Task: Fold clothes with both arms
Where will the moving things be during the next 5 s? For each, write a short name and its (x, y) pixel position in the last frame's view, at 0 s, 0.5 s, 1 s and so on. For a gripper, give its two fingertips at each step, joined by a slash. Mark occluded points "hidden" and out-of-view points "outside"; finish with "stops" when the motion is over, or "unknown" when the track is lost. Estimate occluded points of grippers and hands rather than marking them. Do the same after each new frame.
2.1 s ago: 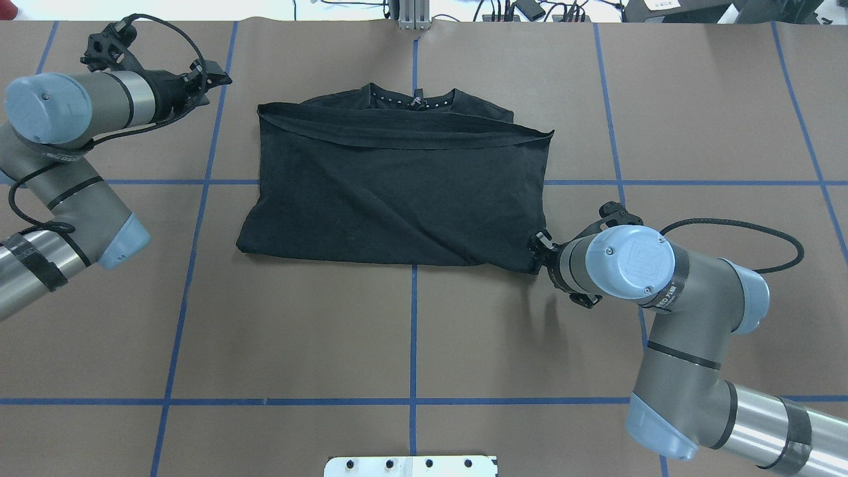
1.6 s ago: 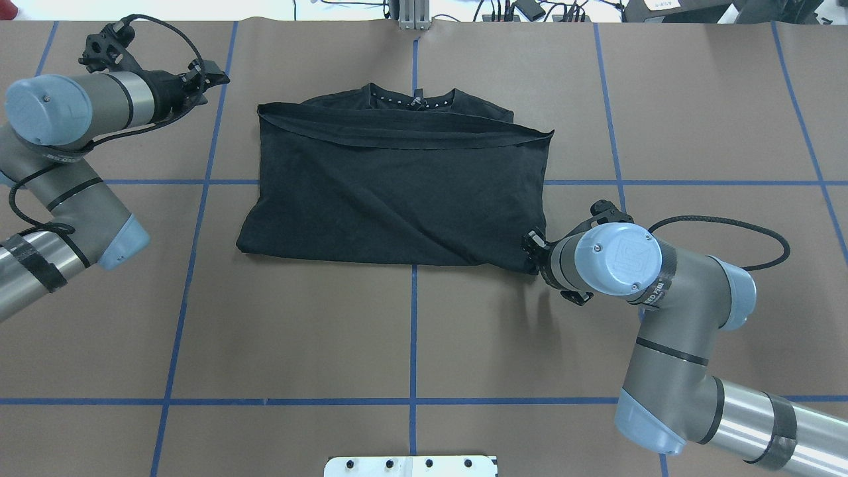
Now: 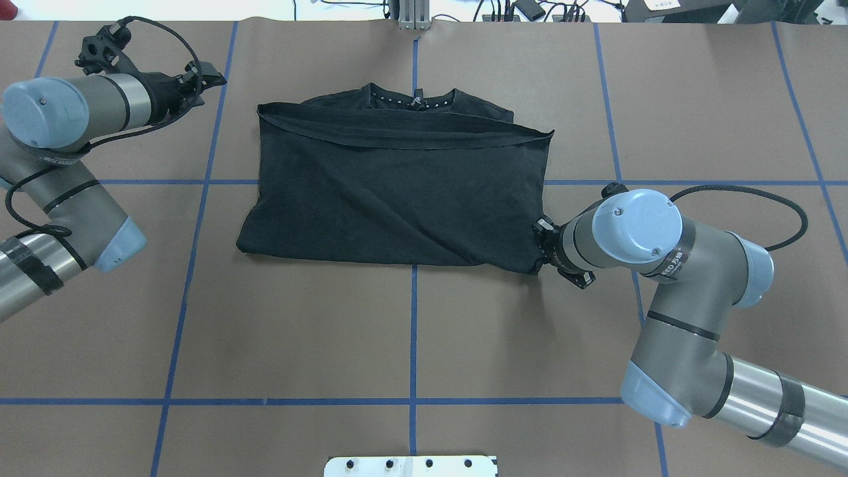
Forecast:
black t-shirt: (399, 183) (399, 183) (399, 183) (399, 183) (401, 186) (431, 214) (474, 293) (485, 314) stops
robot's left gripper: (202, 98)/(222, 80) (202, 99)/(222, 80) (202, 100)/(223, 81) (203, 100)/(223, 81) (203, 100)/(224, 81) (205, 99)/(226, 80) (216, 96)/(237, 77) (246, 117)/(266, 95) (271, 214)/(294, 192) (283, 285)/(308, 266) (291, 295)/(315, 278)
robot's right gripper: (546, 258)/(546, 259) (527, 242)/(546, 269) (524, 237)/(551, 276) (531, 251)/(541, 266) (537, 262)/(538, 263) (571, 301)/(571, 302) (587, 429)/(589, 431) (559, 475)/outside (542, 379)/(586, 429) (520, 276)/(553, 324) (523, 256)/(556, 303)

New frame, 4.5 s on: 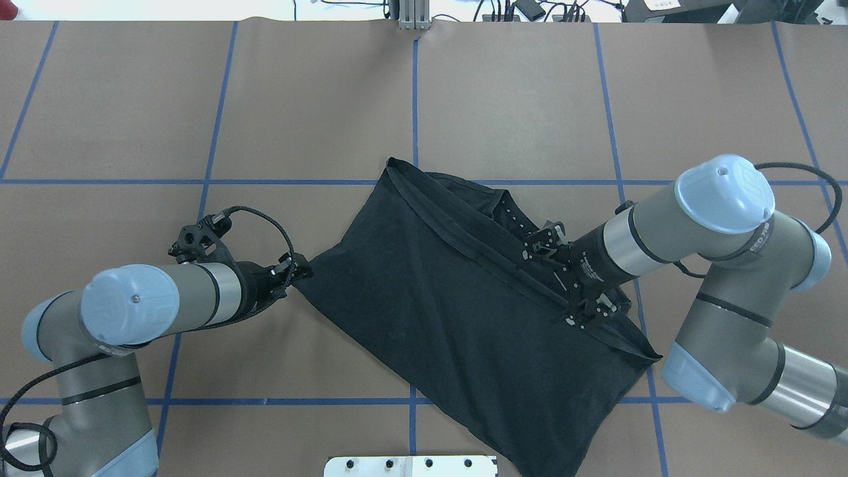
black t-shirt: (485, 314) (485, 314) (485, 314) (484, 312) (475, 301) (447, 253) (430, 220) stops
robot's left gripper: (284, 288)/(309, 269) (293, 295)/(316, 278) (299, 293)/(318, 279) (307, 286)/(308, 286) (311, 234)/(311, 234) (336, 121)/(336, 120) (367, 64)/(367, 63) (342, 56)/(373, 36) (284, 92)/(321, 73) (245, 119)/(282, 103) (242, 121)/(278, 105)
robot's right gripper: (520, 272)/(553, 320) (523, 255)/(556, 302) (524, 253)/(557, 301) (524, 254)/(557, 301) (524, 251)/(557, 299) (528, 239)/(559, 288) (528, 216)/(557, 266) (499, 227)/(532, 269) (456, 301)/(500, 320) (464, 339)/(493, 339) (468, 342)/(487, 339)

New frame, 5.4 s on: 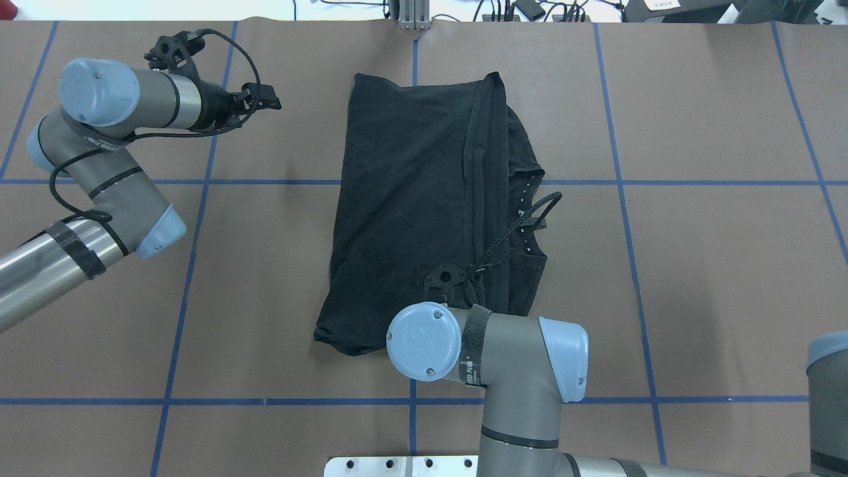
black t-shirt: (427, 220) (427, 220) (427, 220) (445, 238) stops
robot's right gripper: (470, 341)/(487, 339) (479, 341)/(482, 340) (498, 326)/(499, 326) (549, 367)/(549, 367) (550, 348)/(561, 349) (504, 327)/(550, 345) (498, 305)/(534, 340) (516, 304)/(544, 337) (519, 306)/(547, 338) stops

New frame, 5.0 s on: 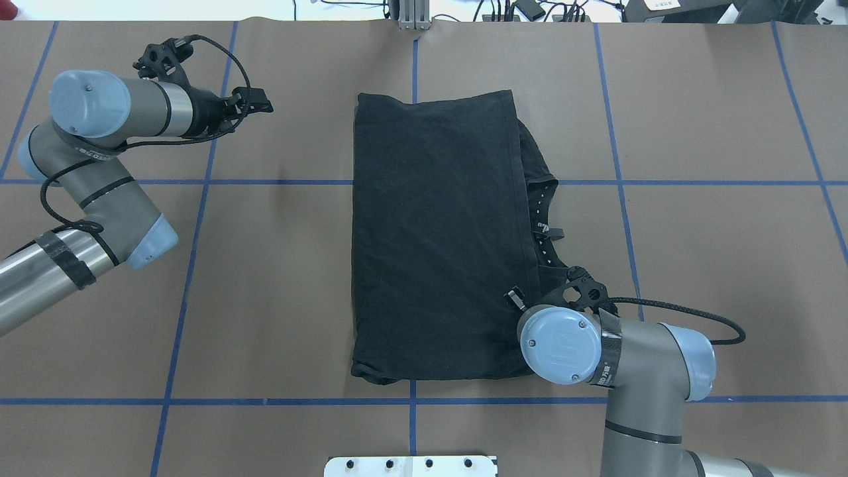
robot's left gripper: (234, 126)/(270, 108) (234, 126)/(270, 108) (235, 126)/(270, 107) (237, 134)/(269, 108) (289, 230)/(318, 200) (324, 329)/(355, 302) (333, 357)/(362, 334) (340, 369)/(366, 348) (347, 378)/(371, 359) (359, 372)/(365, 368) (366, 368)/(368, 367)
robot's right gripper: (522, 308)/(543, 334) (525, 307)/(533, 318) (526, 307)/(529, 311) (527, 312)/(529, 316) stops

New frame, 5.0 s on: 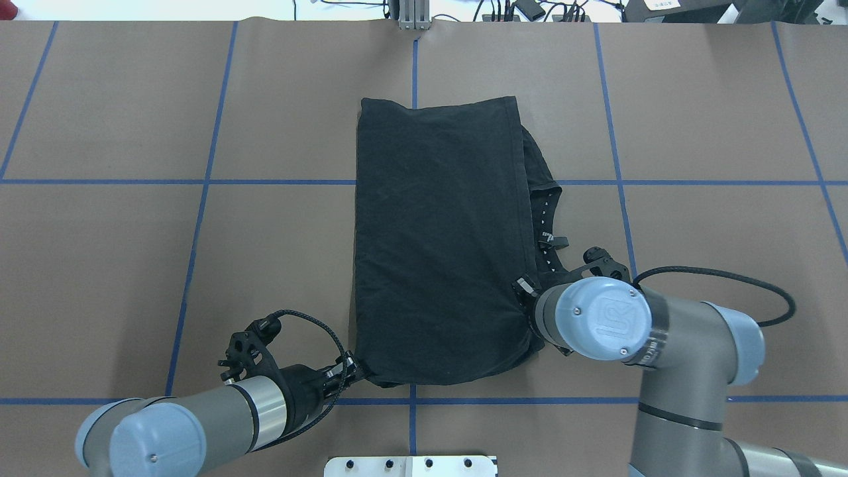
black t-shirt: (450, 242) (454, 258) (453, 213) (452, 197) (453, 190) (454, 184) stops
robot's left gripper: (366, 368)/(367, 367) (374, 344)/(376, 342) (369, 194)/(370, 193) (357, 137)/(359, 134) (336, 94)/(352, 73) (330, 83)/(358, 46) (265, 95)/(304, 79) (113, 99)/(158, 111) outside outside outside
robot's right gripper: (531, 312)/(534, 316) (549, 313)/(552, 318) (532, 229)/(534, 234) (511, 170)/(514, 174) (503, 104)/(521, 124) (492, 86)/(523, 121) (560, 96)/(600, 119) (716, 123)/(764, 125) outside outside outside

